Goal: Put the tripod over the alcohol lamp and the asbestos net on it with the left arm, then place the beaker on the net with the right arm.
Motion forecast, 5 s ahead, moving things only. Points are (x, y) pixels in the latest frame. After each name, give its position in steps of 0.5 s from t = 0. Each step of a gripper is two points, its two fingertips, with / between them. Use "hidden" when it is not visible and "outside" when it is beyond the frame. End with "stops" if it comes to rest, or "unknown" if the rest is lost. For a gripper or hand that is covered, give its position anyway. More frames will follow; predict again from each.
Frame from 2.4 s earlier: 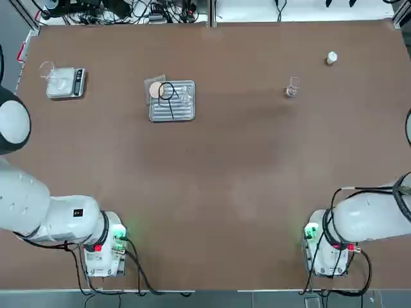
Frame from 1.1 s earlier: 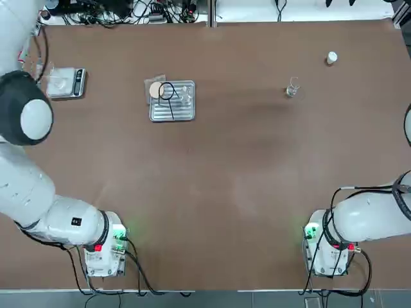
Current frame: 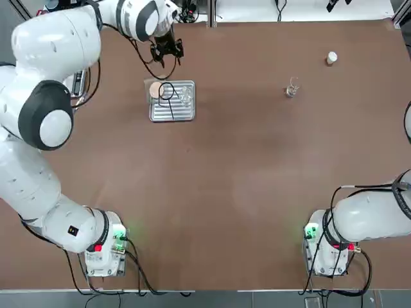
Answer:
glass alcohol lamp: (185, 97) (185, 97) (185, 97) (185, 97) (185, 97) (185, 97) (185, 97) (185, 97) (187, 88) (194, 79) (210, 87)
left gripper: (163, 67)/(180, 65) (173, 76)/(187, 75) (178, 84)/(191, 82) (180, 89)/(192, 87) (180, 90)/(191, 89) (180, 92)/(191, 91) (182, 92)/(190, 91) (183, 92)/(188, 91) (185, 82)/(190, 82) (191, 73)/(196, 72) (207, 81)/(212, 81)
right gripper: (329, 12)/(347, 4) (328, 12)/(344, 3) (335, 11)/(341, 1) (342, 16)/(341, 0) (336, 31)/(336, 12) (335, 53)/(331, 35) (326, 68)/(324, 49) (318, 83)/(317, 64) (311, 88)/(311, 69) (307, 89)/(308, 71) (302, 94)/(303, 76)

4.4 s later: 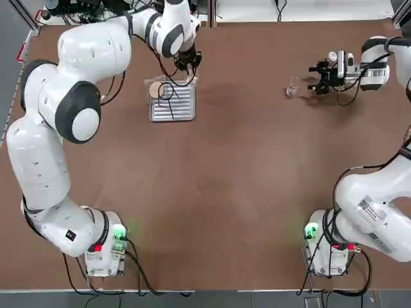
glass alcohol lamp: (191, 78) (206, 81) (227, 107) (225, 114) (225, 117) stops
left gripper: (188, 73)/(193, 72) (203, 76)/(208, 75) (224, 103)/(230, 103) (224, 109)/(229, 109) (223, 112)/(229, 112) (222, 109)/(232, 108) (211, 76)/(225, 74) (173, 61)/(187, 58) (160, 77)/(174, 74) (150, 91)/(163, 89) (153, 98)/(164, 94)
right gripper: (308, 88)/(309, 70) (302, 94)/(303, 76) (301, 96)/(301, 77) (298, 93)/(299, 75) (298, 93)/(298, 75) (297, 92)/(297, 74) (296, 92)/(295, 74) (295, 93)/(295, 75) stops

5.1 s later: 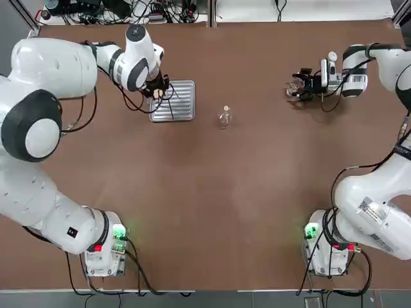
black wire tripod: (168, 97) (168, 97) (168, 97) (168, 96) (169, 91) (180, 79) (206, 77) (221, 90) (225, 104) (225, 108) (225, 108)
left gripper: (154, 99)/(164, 95) (156, 100)/(163, 97) (158, 98)/(162, 97) (159, 98)/(162, 96) (161, 92)/(164, 90) (172, 78)/(175, 77) (199, 76)/(202, 75) (214, 90)/(217, 88) (218, 105)/(221, 103) (219, 108)/(222, 107) (219, 109)/(222, 107)

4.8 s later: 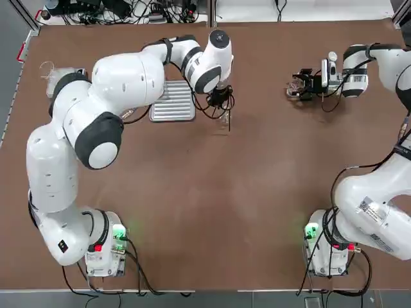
left gripper: (219, 108)/(222, 107) (219, 109)/(222, 107) (219, 109)/(222, 108) (219, 109)/(222, 108) (218, 110)/(223, 108) (215, 111)/(224, 108) (213, 110)/(226, 107) (212, 108)/(226, 105) (209, 101)/(223, 97) (191, 85)/(204, 81) (154, 66)/(166, 63)

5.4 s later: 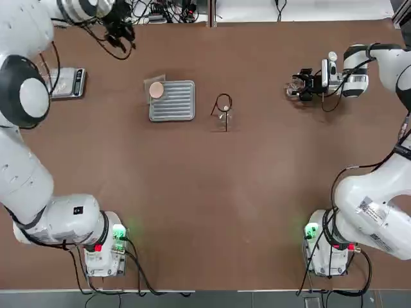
left gripper: (125, 52)/(135, 49) (129, 66)/(137, 64) (130, 73)/(137, 70) (135, 75)/(141, 71) (137, 81)/(143, 76) (140, 84)/(145, 79) (143, 85)/(147, 80) (144, 86)/(148, 80) (147, 84)/(150, 80) (147, 81)/(149, 80) (147, 76)/(149, 74)

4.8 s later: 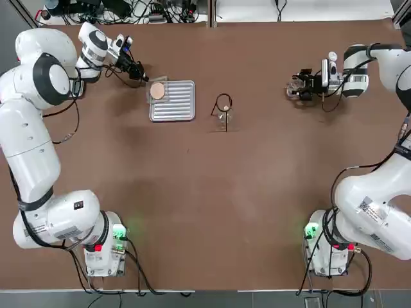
square asbestos net: (157, 90) (159, 79) (160, 68) (176, 58) (193, 61) (204, 84) (220, 95) (225, 100) stops
left gripper: (147, 81)/(149, 80) (148, 68)/(150, 66) (148, 55)/(150, 53) (164, 44)/(166, 42) (181, 46)/(183, 44) (192, 69)/(194, 66) (209, 80)/(211, 78) (213, 86)/(215, 84) (214, 92)/(216, 89) stops

